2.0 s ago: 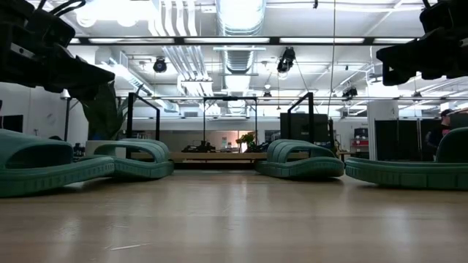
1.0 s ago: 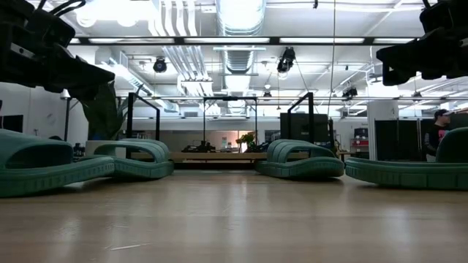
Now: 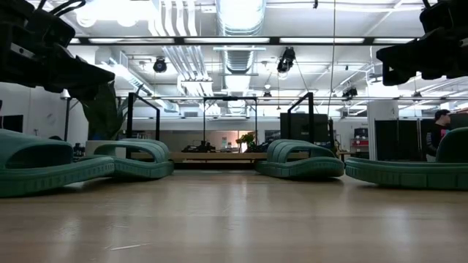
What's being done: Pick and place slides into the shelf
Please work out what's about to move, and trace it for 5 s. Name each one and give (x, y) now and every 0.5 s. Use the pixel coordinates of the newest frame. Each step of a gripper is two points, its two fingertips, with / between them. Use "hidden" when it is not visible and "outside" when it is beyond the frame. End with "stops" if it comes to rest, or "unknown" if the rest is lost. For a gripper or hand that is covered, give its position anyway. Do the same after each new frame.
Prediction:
robot's left gripper: (112, 85)/(111, 85) (112, 85)/(111, 84) (115, 71)/(114, 71) (115, 7)/(112, 3) (127, 2)/outside (132, 5)/outside outside stops
robot's right gripper: (377, 55)/(377, 55) (377, 55)/(377, 55) (377, 53)/(377, 53) (375, 15)/(373, 16) outside outside (324, 49)/(318, 46) (325, 120)/(319, 109) (308, 151)/(304, 139) (304, 153)/(301, 142) (304, 150)/(303, 147)

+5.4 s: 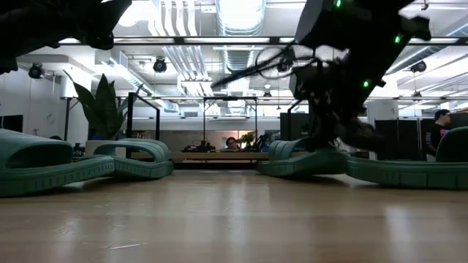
green slide sandal: (303, 159) (291, 134) (282, 102) (273, 77) (268, 60) (275, 83) (282, 104) (284, 115) (283, 122) (284, 125) (283, 130)
robot's right gripper: (307, 146)/(307, 146) (293, 115)/(293, 114) (283, 78)/(283, 78) (278, 55)/(278, 55) (275, 42)/(275, 41) (283, 68)/(283, 67) (281, 85)/(282, 85) (287, 97)/(287, 97) (286, 105)/(286, 104) (287, 107)/(287, 106) (284, 115)/(284, 113)

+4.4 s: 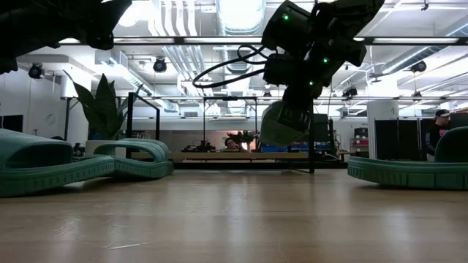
green slide sandal: (284, 124) (283, 129) (283, 133) (283, 136) (284, 138) stops
robot's right gripper: (287, 106)/(287, 106) (284, 114)/(284, 114) (281, 120)/(284, 110) (285, 123)/(288, 112) (281, 125)/(284, 115) (288, 129)/(291, 119) (289, 123)/(292, 114) (294, 108)/(296, 104) (349, 94)/(353, 90) (423, 108)/(434, 100) (455, 131)/(465, 118)

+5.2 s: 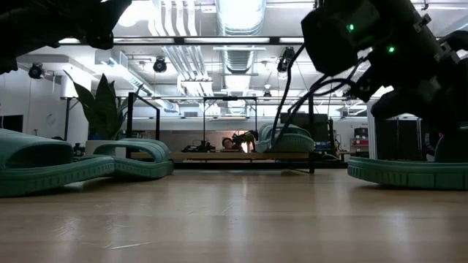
green slide sandal: (429, 165) (425, 151) (422, 137) (418, 123) (373, 69) (327, 15) hidden hidden hidden hidden hidden
robot's right gripper: (458, 137)/(466, 122) outside (466, 143)/(465, 143) (426, 120)/(426, 120) (385, 69)/(385, 69) outside outside outside outside outside outside

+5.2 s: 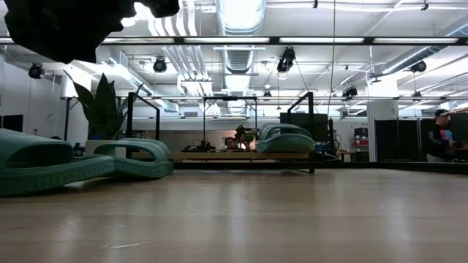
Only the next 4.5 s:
green slide sandal: hidden hidden hidden hidden hidden hidden hidden (246, 14) (243, 48) (225, 60)
robot's left gripper: outside outside outside outside outside outside outside (224, 27)/(224, 27) (209, 58)/(210, 59) (203, 60)/(204, 61)

